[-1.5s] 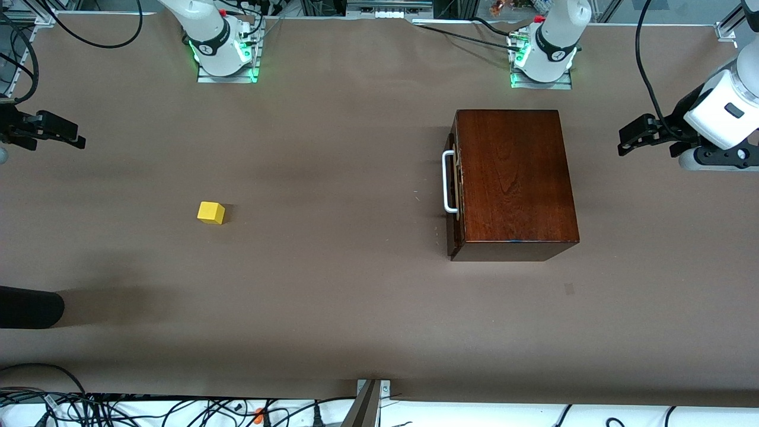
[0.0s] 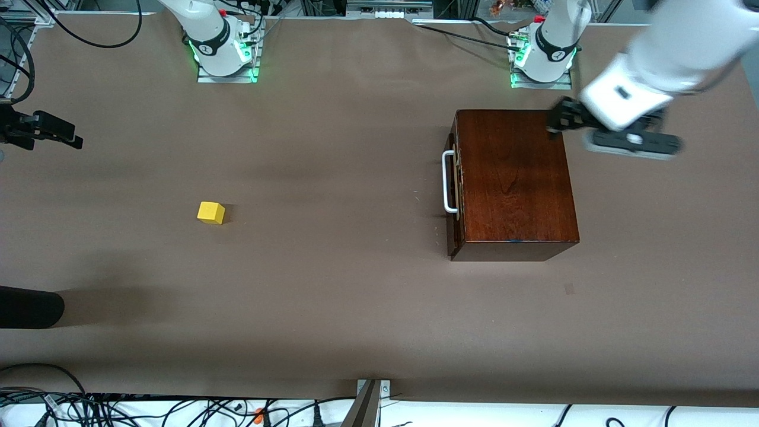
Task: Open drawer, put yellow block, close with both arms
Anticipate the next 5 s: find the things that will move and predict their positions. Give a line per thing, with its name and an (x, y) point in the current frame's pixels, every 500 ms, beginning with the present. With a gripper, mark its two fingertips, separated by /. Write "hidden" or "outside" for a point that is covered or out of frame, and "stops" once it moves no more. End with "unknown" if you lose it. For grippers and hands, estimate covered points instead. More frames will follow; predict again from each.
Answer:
wooden drawer with white handle: (500, 183) (500, 183) (500, 183) (500, 183) (500, 183) (500, 183) (500, 183) (490, 183) (481, 183) (471, 183) (460, 183)
robot's left gripper: (550, 135)/(598, 141) (436, 115)/(480, 118) (399, 135)/(436, 136) (408, 152)/(442, 153) (414, 164)/(447, 166) (419, 175)/(450, 176) (416, 178)/(448, 179) (403, 178)/(435, 178) (396, 179)/(427, 178) (382, 178)/(414, 178) (374, 178)/(405, 178)

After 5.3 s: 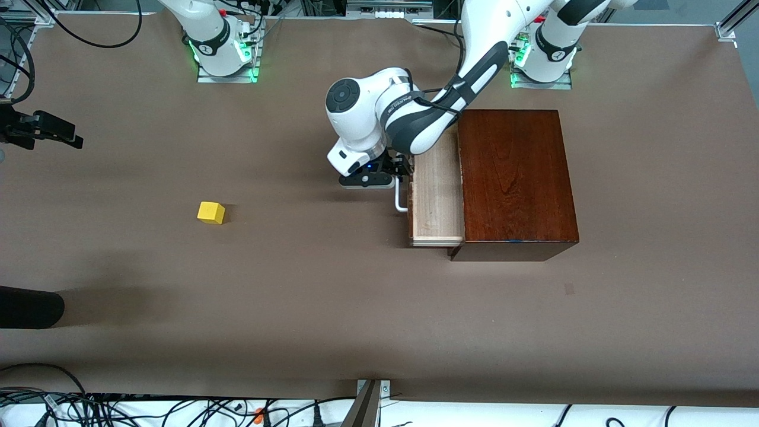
wooden drawer with white handle: (453, 183) (442, 183) (437, 183) stops
robot's left gripper: (367, 179)/(398, 178) (355, 177)/(387, 177) (348, 175)/(380, 175) (350, 154)/(387, 154) (437, 153)/(482, 154) (533, 155)/(581, 158) (615, 137)/(663, 143) (614, 146)/(662, 152) (620, 147)/(670, 151) stops
robot's right gripper: (34, 145)/(79, 144) (34, 145)/(79, 144) (34, 145)/(79, 144) (34, 145)/(79, 144) (36, 146)/(81, 145) (93, 168)/(133, 165) (157, 208)/(192, 208) (183, 214)/(214, 217) (191, 210)/(221, 213) (202, 213)/(220, 214) (207, 215)/(225, 216)

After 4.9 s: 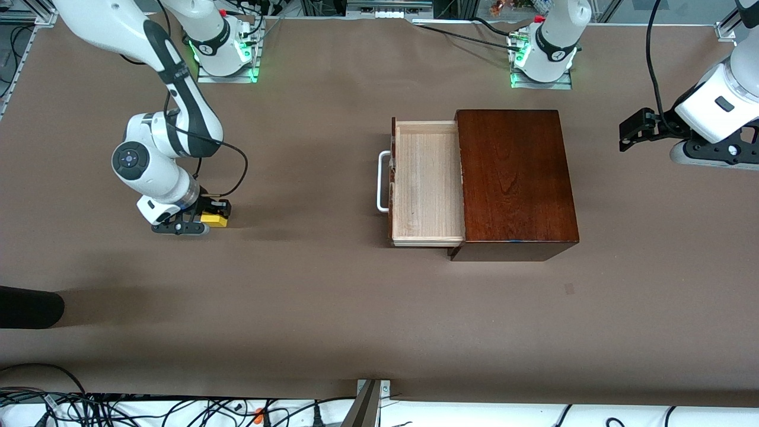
yellow block: (215, 216) (240, 205) (316, 176) (381, 155) (412, 155) (416, 163) stops
robot's left gripper: (623, 146)/(673, 151) (623, 146)/(673, 151) (621, 146)/(672, 151) (621, 146)/(671, 151) (620, 147)/(671, 152) (619, 146)/(669, 152) (618, 147)/(669, 152) (610, 148)/(660, 154) (585, 149)/(633, 158) (487, 120)/(527, 140) (393, 111)/(416, 143)
robot's right gripper: (206, 216)/(224, 216) (224, 205)/(245, 208) (310, 169)/(329, 178) (378, 134)/(391, 150) (413, 151)/(418, 170) (417, 153)/(421, 170) (413, 147)/(420, 179) (351, 154)/(372, 184) (240, 176)/(275, 198) (130, 181)/(174, 189) (87, 165)/(133, 162)

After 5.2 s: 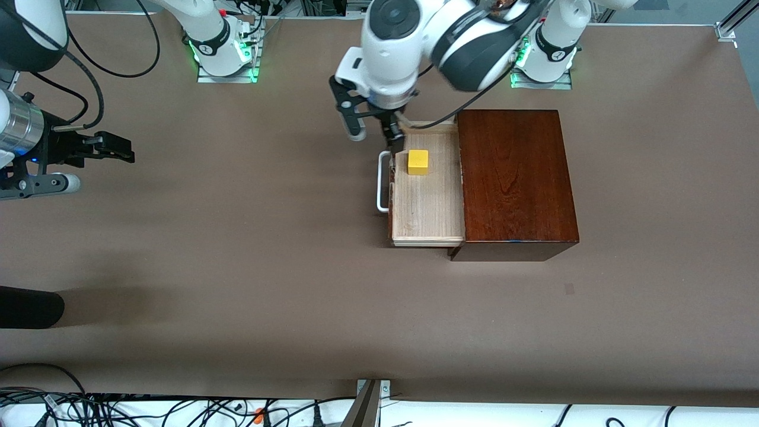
yellow block: (417, 161) (417, 161) (417, 161) (419, 160) (425, 159) (447, 161) hidden hidden hidden hidden hidden
wooden drawer with white handle: (435, 183) (435, 183) (435, 183) (436, 182) (441, 181) (465, 182) (488, 183) (499, 183) stops
robot's left gripper: (376, 114)/(390, 149) (374, 146)/(370, 178) (379, 158)/(374, 189) (389, 157)/(385, 189) (395, 156)/(393, 188) (417, 159)/(417, 192) (437, 155)/(440, 188) (450, 157)/(454, 190) (437, 156)/(448, 187) (407, 143)/(439, 164) (464, 149)/(509, 157)
robot's right gripper: (84, 162)/(130, 158) (69, 162)/(114, 158) (55, 145)/(102, 141) (52, 141)/(98, 138) stops

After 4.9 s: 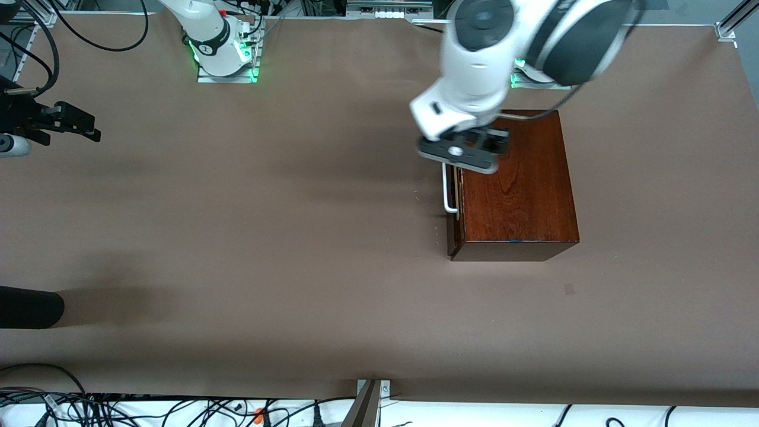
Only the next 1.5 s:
robot's left gripper: (443, 144)/(486, 155) (541, 150)/(592, 149) (604, 151)/(654, 150) (628, 141)/(678, 141)

